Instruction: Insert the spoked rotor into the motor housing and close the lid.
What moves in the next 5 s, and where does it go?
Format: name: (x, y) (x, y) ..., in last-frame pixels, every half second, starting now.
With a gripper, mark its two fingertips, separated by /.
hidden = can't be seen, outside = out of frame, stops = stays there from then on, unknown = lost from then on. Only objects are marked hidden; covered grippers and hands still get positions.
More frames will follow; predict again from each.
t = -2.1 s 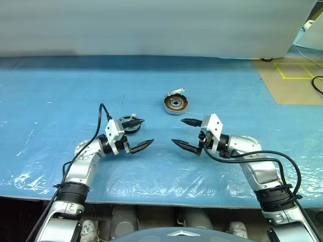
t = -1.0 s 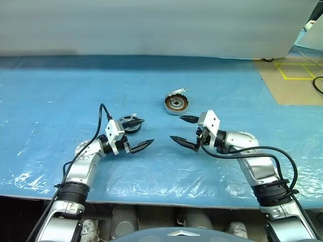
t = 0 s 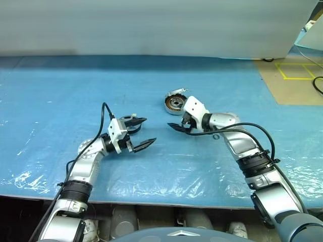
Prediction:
motor housing with copper coils: (176, 104) (176, 105) (177, 106) (175, 109) (175, 109) (175, 109) (175, 110) (176, 111) (175, 112) (174, 113) (174, 115)
round metal lid: (177, 92) (177, 93) (177, 94) (176, 98) (177, 98) (177, 98) (177, 100) (178, 102) (178, 102) (177, 101) (175, 104)
right gripper: (178, 106)/(167, 124) (176, 108)/(169, 121) (175, 108)/(171, 115) (174, 111)/(170, 117) (176, 111)/(170, 119) (177, 111)/(170, 121) (175, 113)/(171, 120) (173, 115)/(173, 121) (171, 122)/(171, 126) (171, 124)/(168, 130) (175, 116)/(170, 125)

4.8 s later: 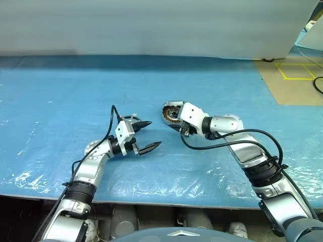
motor housing with copper coils: (174, 115) (174, 115) (177, 114) (178, 117) (178, 118) (178, 118) (180, 117) (181, 121) (179, 137) (180, 133) (183, 132)
round metal lid: (175, 104) (175, 104) (181, 104) (180, 108) (181, 109) (182, 109) (184, 109) (185, 114) (183, 129) (183, 122) (185, 117)
right gripper: (175, 114)/(168, 125) (176, 117)/(173, 125) (177, 118)/(176, 123) (176, 142)/(175, 146) (175, 131)/(170, 141) (176, 119)/(169, 132) (177, 119)/(174, 128) (178, 125)/(177, 131) (178, 143)/(177, 149) (174, 134)/(173, 145) (175, 119)/(175, 131)

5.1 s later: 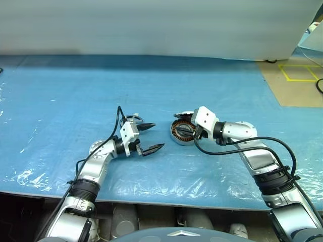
small dark ring washer: hidden hidden hidden (219, 138) (219, 138) (218, 138) (218, 138) (212, 142) (197, 136) (186, 132) (184, 131)
left gripper: (156, 125)/(165, 144) (167, 123)/(175, 144) (165, 124)/(174, 144) (165, 122)/(172, 142) (167, 123)/(173, 143) (166, 123)/(172, 144) stops
right gripper: (176, 116)/(176, 128) (174, 120)/(175, 123) (189, 133)/(189, 135) (223, 127)/(212, 137) (228, 136)/(217, 144) (224, 136)/(215, 142) (220, 136)/(214, 140) (213, 139)/(209, 144) (198, 134)/(194, 140) (187, 129)/(184, 134) (184, 128)/(182, 132)

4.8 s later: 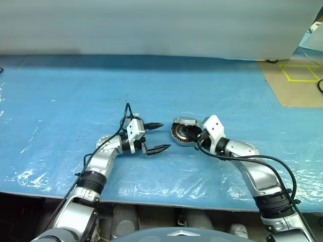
motor housing with copper coils: (185, 133) (185, 133) (185, 133) (185, 133) (185, 133) (184, 133) (181, 133) (180, 133) (180, 133) (179, 132) (179, 129)
round metal lid: (187, 121) (187, 121) (187, 121) (187, 121) (187, 121) (186, 121) (183, 121) (182, 121) (182, 121) (184, 116) (185, 113)
left gripper: (164, 125)/(171, 145) (164, 124)/(171, 145) (164, 124)/(172, 145) (164, 125)/(171, 145) (164, 125)/(171, 146) (164, 126)/(171, 147) (164, 127)/(171, 147) (164, 127)/(171, 147) (164, 127)/(171, 147) (164, 127)/(171, 148) (168, 124)/(174, 138)
right gripper: (184, 128)/(182, 132) (184, 128)/(182, 132) (184, 128)/(182, 133) (181, 128)/(180, 131) (182, 126)/(181, 129) (184, 126)/(182, 128) (181, 127)/(179, 129) (177, 128)/(175, 131) (177, 125)/(175, 127) (175, 113)/(173, 115) (176, 109)/(174, 110)

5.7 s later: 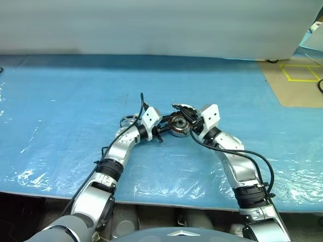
round metal lid: (185, 109) (182, 105) (182, 100) (179, 101) (180, 99) stops
left gripper: (175, 116)/(178, 122) (180, 124)/(180, 126) (181, 126)/(181, 128) (181, 127)/(181, 129) (178, 124)/(178, 126) (169, 122)/(169, 124) (160, 120)/(160, 122) (159, 119)/(159, 121) (157, 118)/(157, 119) (143, 108)/(143, 110) (134, 112)/(133, 114)
right gripper: (178, 105)/(176, 107) (176, 102)/(174, 104) (187, 96)/(185, 97) (179, 100)/(177, 101) (177, 109)/(176, 111) (178, 111)/(176, 113) (178, 113)/(177, 115) (176, 116)/(174, 118) (174, 114)/(172, 116) (176, 125)/(175, 127) (170, 130)/(169, 132)

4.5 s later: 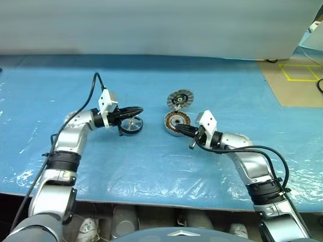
motor housing with copper coils: (177, 124) (179, 124) (179, 124) (180, 124) (181, 124) (181, 124) (181, 124) (181, 124) (182, 124) (186, 122) (186, 122)
spoked rotor: (131, 125) (133, 124) (133, 124) (134, 124) (135, 124) (134, 125) (132, 127) (130, 129) (140, 120) (163, 118) (168, 118)
small dark ring washer: (177, 122) (179, 122) (179, 122) (180, 122) (181, 122) (181, 122) (181, 122) (181, 122) (182, 122) (186, 120) (186, 120)
left gripper: (143, 108)/(143, 110) (134, 112)/(133, 114) (131, 109)/(128, 125) (132, 112)/(132, 125) (133, 113)/(135, 126) (132, 117)/(134, 128) (131, 122)/(133, 130) (131, 127)/(132, 132) (141, 117)/(141, 123) (164, 116)/(164, 122) (169, 116)/(170, 122)
right gripper: (176, 125)/(175, 127) (170, 130)/(169, 132) (168, 131)/(167, 133) (167, 132)/(166, 134) (167, 133)/(166, 135) (166, 134)/(165, 136) (166, 134)/(165, 136) (166, 134)/(165, 136) (172, 132)/(171, 134) (192, 127)/(191, 129) (193, 125)/(192, 127)

